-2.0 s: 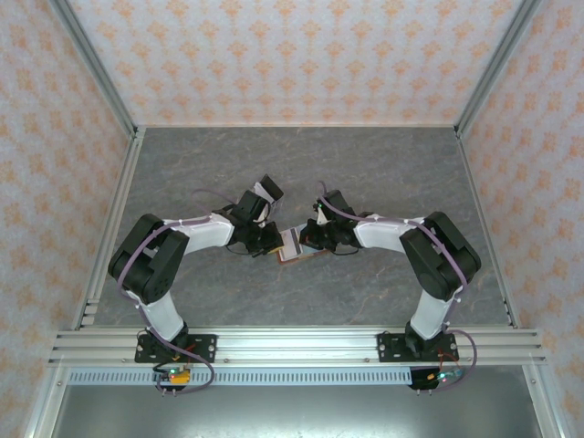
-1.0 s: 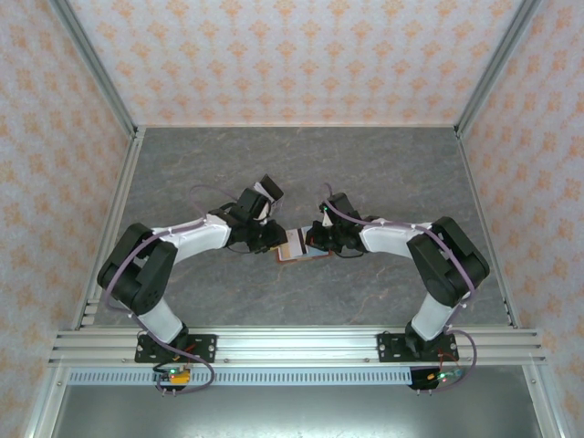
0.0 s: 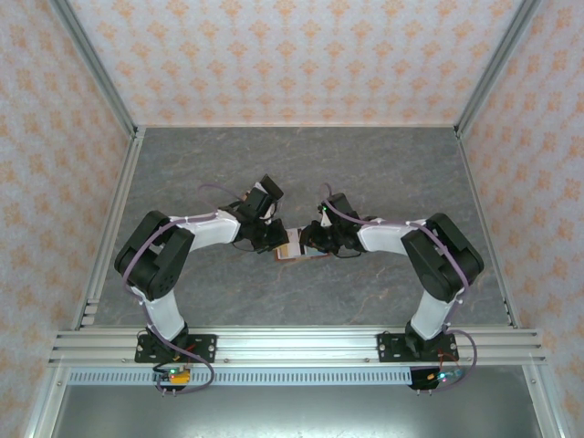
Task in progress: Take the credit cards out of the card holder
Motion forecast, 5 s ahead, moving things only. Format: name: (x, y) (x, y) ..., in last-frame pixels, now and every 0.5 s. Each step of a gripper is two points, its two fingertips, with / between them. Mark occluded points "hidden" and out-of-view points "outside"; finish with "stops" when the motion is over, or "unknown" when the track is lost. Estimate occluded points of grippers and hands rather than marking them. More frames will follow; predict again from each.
pale pink card with black stripe: (297, 242) (297, 242) (309, 223) (288, 193) (264, 190) (264, 193) (263, 194) (263, 194) (263, 194) (263, 194) hidden
orange card: (288, 244) (287, 244) (297, 238) (297, 238) (297, 238) (297, 238) (297, 238) (297, 238) (297, 238) stops
robot's left gripper: (284, 244)/(286, 243) (282, 244)/(287, 242) (258, 229)/(272, 223) (209, 232)/(234, 219) (199, 227)/(228, 215) (198, 229)/(228, 216) (199, 229)/(229, 217) (209, 236)/(237, 221) (231, 239)/(256, 223) (261, 237)/(278, 227) (287, 236)/(295, 232)
robot's right gripper: (301, 241)/(306, 243) (305, 241)/(305, 241) (323, 223)/(323, 223) (291, 188)/(291, 188) (271, 186)/(271, 186) (268, 189)/(272, 187) (278, 195)/(295, 192) (308, 226)/(329, 225) (306, 239)/(326, 238) (310, 242)/(324, 240) (313, 239)/(326, 239)

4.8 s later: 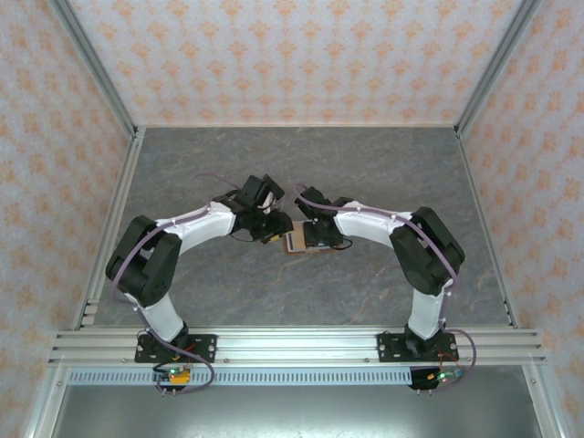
robot's left gripper: (281, 235)/(291, 230) (288, 237)/(298, 233) (289, 238)/(298, 234) (289, 238)/(298, 234) (290, 238)/(298, 235) (291, 238)/(298, 235) (290, 235)/(298, 231) (293, 239)/(302, 235) (299, 237)/(303, 235) (297, 233)/(297, 233) (296, 237)/(306, 232)
robot's right gripper: (313, 240)/(325, 239) (313, 239)/(326, 239) (315, 239)/(326, 239) (315, 240)/(328, 240) (312, 241)/(330, 241) (316, 241)/(328, 240) (316, 241)/(328, 240) (316, 241)/(328, 240) (316, 241)/(328, 240) (310, 232)/(330, 231) (320, 224)/(342, 226)

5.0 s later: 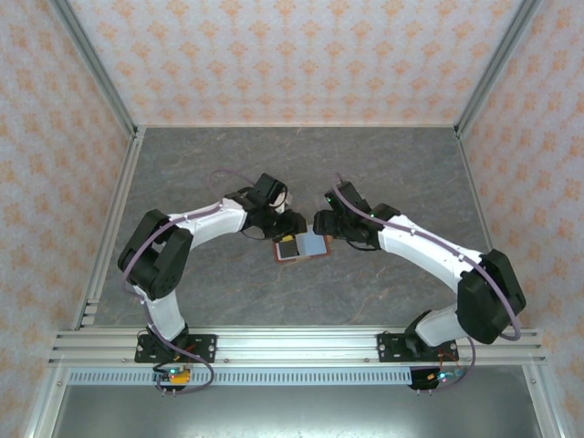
orange card: hidden hidden hidden (308, 240) (309, 240) (310, 239) (308, 240) (299, 243) (278, 222) (273, 207) (274, 198)
robot's left gripper: (295, 237)/(306, 232) (298, 231)/(310, 225) (291, 235)/(297, 231) (293, 237)/(300, 233) (297, 238)/(303, 234) (300, 236)/(302, 235) (298, 236)/(299, 236) (291, 237)/(291, 237) (267, 216)/(267, 216) (263, 197)/(263, 197) (261, 196)/(262, 196)
robot's right gripper: (320, 224)/(341, 226) (321, 226)/(335, 228) (317, 234)/(322, 234) (320, 239)/(323, 239) (320, 239)/(322, 239) (320, 239)/(322, 239) (319, 238)/(321, 238) (319, 238)/(322, 238) (301, 208)/(318, 213) (278, 195)/(294, 208) (277, 185)/(282, 193)

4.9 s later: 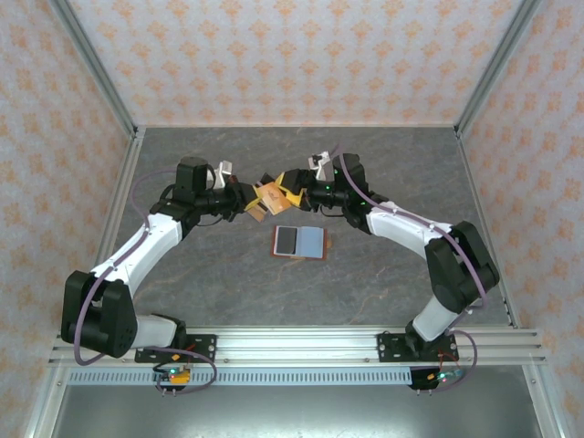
brown card holder: (299, 242) (299, 242) (299, 242) (299, 242) (299, 242) (299, 242) (299, 242) (299, 242) (303, 245) (309, 251) (311, 255)
orange card: (274, 198) (274, 199) (276, 204) (264, 199) (256, 193) (255, 195) (256, 199) stops
robot's left gripper: (261, 196)/(261, 196) (263, 195)/(263, 195) (259, 202)/(262, 197) (203, 223)/(228, 207) (182, 227)/(214, 214) (183, 229)/(215, 216) (191, 232)/(222, 219) (209, 230)/(239, 218) (217, 235)/(246, 221) (241, 244)/(267, 232) (279, 250)/(290, 247)
robot's right gripper: (276, 184)/(282, 193) (278, 191)/(281, 196) (279, 198)/(280, 198) (270, 196)/(270, 196) (255, 188)/(255, 188) (256, 197)/(260, 195) (268, 196)/(282, 193) (299, 232)/(310, 235) (294, 237)/(303, 239) (304, 248)/(314, 249) (310, 251)/(316, 254)

